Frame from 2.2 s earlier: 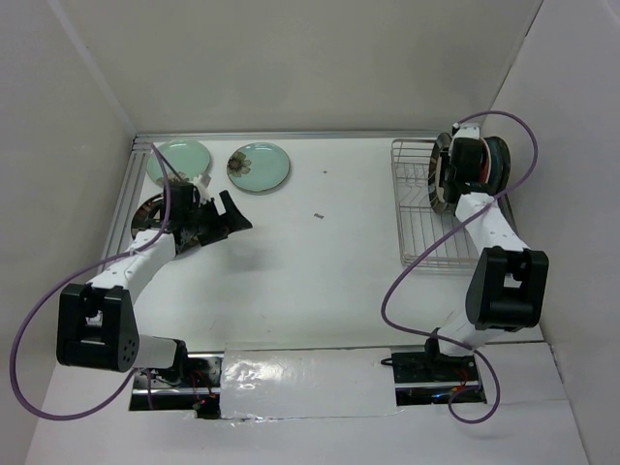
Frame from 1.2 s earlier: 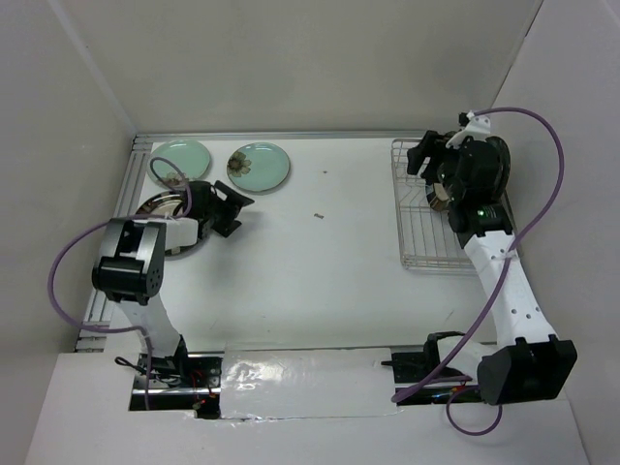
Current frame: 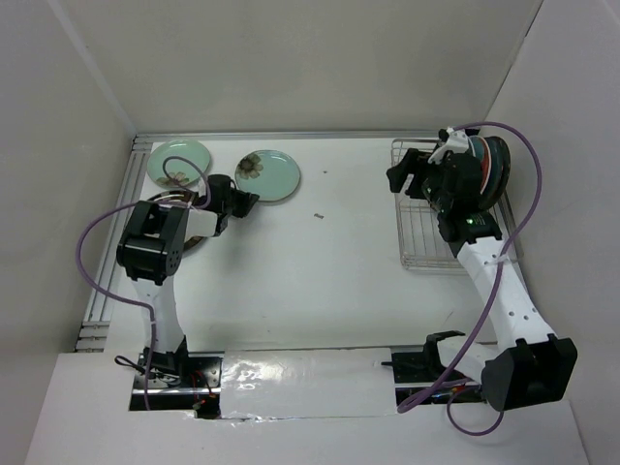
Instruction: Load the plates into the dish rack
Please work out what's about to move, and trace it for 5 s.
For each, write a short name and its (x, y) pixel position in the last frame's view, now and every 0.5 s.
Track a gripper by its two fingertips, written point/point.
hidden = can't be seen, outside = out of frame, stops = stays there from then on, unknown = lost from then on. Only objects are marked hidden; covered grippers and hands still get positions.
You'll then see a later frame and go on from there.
light blue flower plate: (267, 175) (291, 200) (312, 197) (340, 199) (397, 178) (439, 171) stops
robot's left gripper: (256, 197)/(257, 197) (267, 217)/(268, 216) (285, 217)/(285, 217) (288, 221)/(295, 212) (247, 228)/(269, 219) (231, 242)/(255, 233) (229, 242)/(252, 232) (211, 256)/(233, 242) (198, 267)/(217, 247) (180, 285)/(184, 260) (167, 268)/(165, 248)
robot's right gripper: (388, 171)/(414, 174) (356, 188)/(379, 187) (333, 200)/(352, 198) (341, 199)/(345, 198) (422, 164)/(427, 164) (453, 159)/(459, 159) (443, 167)/(448, 167) (432, 152)/(455, 152) (393, 116)/(424, 113) (346, 162)/(371, 159) (347, 171)/(373, 168)

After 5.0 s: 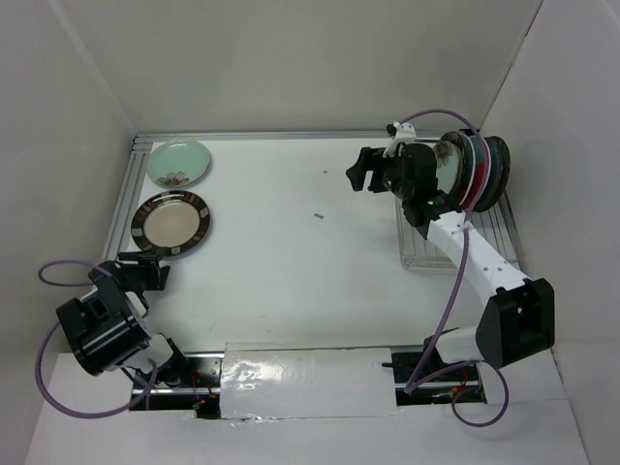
dark-rimmed beige plate: (170, 223) (173, 223) (206, 223) (254, 220) (286, 215) (309, 209) (411, 154) (434, 159) (434, 168) (426, 171) (426, 171)
robot's left gripper: (166, 266)/(164, 247) (170, 244)/(170, 244) (195, 250)/(195, 250) (230, 231)/(230, 231) (255, 234)/(255, 234) (246, 227)/(254, 216) (211, 241)/(229, 225) (206, 243)/(225, 227) (206, 246)/(225, 229) (206, 242)/(222, 222) (187, 224)/(195, 199)
robot's right gripper: (347, 171)/(373, 168) (348, 174)/(374, 171) (331, 183)/(355, 179) (306, 196)/(326, 193) (302, 196)/(305, 195) (323, 191)/(324, 191) (432, 140)/(433, 140) (457, 142)/(457, 142) (447, 154)/(448, 154) (433, 145)/(458, 145) (412, 123)/(442, 127)

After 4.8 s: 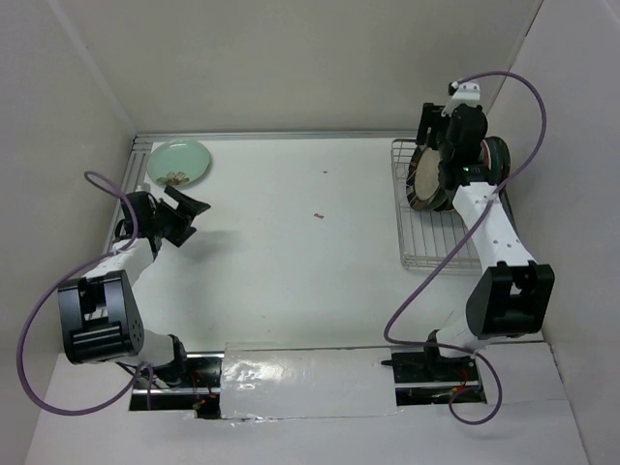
mint green flower plate: (179, 164) (179, 164) (181, 164) (190, 169) (228, 183) (280, 189) (299, 201) (363, 173) (406, 159) (421, 164) (414, 172)
robot's left gripper: (195, 228)/(207, 205) (186, 219)/(188, 197) (182, 189)/(180, 171) (184, 184)/(184, 184) (216, 204)/(216, 204) (260, 201)/(260, 201) (272, 216)/(273, 215) (246, 219)/(267, 214) (220, 239)/(248, 235) stops
robot's right gripper: (424, 124)/(453, 126) (402, 141)/(429, 147) (392, 151)/(420, 155) (389, 157)/(417, 160) (350, 178)/(375, 174) (319, 197)/(340, 194) (315, 202)/(317, 201) (377, 172)/(382, 172) (422, 153)/(428, 153) (429, 160)/(434, 159) (422, 172)/(427, 172)

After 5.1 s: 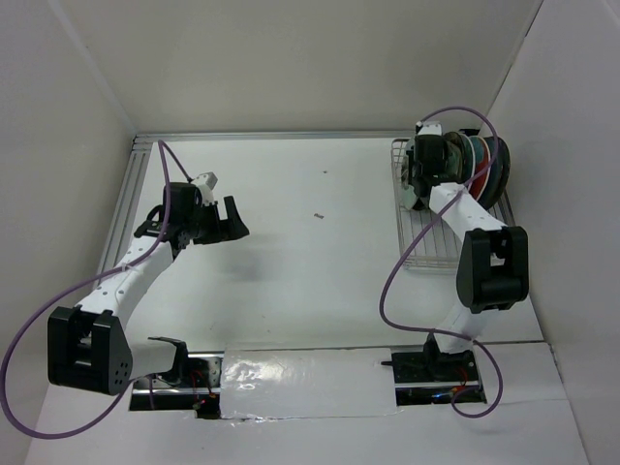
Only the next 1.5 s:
robot's left gripper: (221, 235)/(248, 231) (220, 236)/(247, 232) (214, 233)/(241, 228) (197, 243)/(227, 239)
robot's right gripper: (420, 174)/(425, 173) (413, 157)/(444, 158) (425, 180)/(462, 189) (432, 212)/(468, 224)

